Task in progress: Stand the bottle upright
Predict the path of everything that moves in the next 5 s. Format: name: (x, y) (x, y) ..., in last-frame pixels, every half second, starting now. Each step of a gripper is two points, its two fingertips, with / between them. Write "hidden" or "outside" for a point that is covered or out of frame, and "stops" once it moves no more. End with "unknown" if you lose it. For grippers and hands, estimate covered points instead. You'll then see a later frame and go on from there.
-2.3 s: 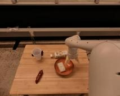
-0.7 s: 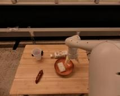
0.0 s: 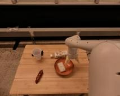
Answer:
terracotta bowl: (64, 66) (64, 66) (64, 66) (64, 67) (65, 67) (66, 68) stops
white rectangular sponge: (61, 67) (61, 67) (61, 67) (62, 68) (62, 68) (64, 68) hidden hidden hidden hidden hidden
robot's right gripper: (66, 64)/(77, 63) (66, 64)/(77, 62) (61, 59)/(70, 53) (60, 56)/(64, 48) (57, 59)/(60, 51) (54, 61)/(58, 52) (52, 59)/(56, 51) stops

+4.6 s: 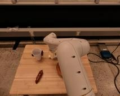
white labeled plastic bottle: (58, 55) (58, 55) (58, 55) (58, 55) (58, 55) (58, 55) (58, 54) (58, 53) (58, 52) (57, 51) (57, 51)
robot's right gripper: (52, 59)/(56, 51) (52, 59)/(56, 51) (52, 59)/(56, 51) (50, 59)/(54, 50) (49, 60)/(52, 51) (48, 61)/(49, 52) (49, 59)/(50, 54) (51, 55)/(51, 54) (49, 51)/(49, 51) (49, 49)/(49, 48) (49, 47)/(49, 46)

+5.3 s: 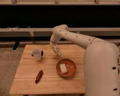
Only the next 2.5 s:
white labeled plastic bottle: (56, 50) (58, 49) (58, 50) (59, 50) stops
robot's right gripper: (50, 46)/(50, 45) (51, 45)/(51, 44) (53, 44)/(53, 43) (55, 45)/(55, 44) (54, 47)/(56, 42) (54, 49)/(58, 40)

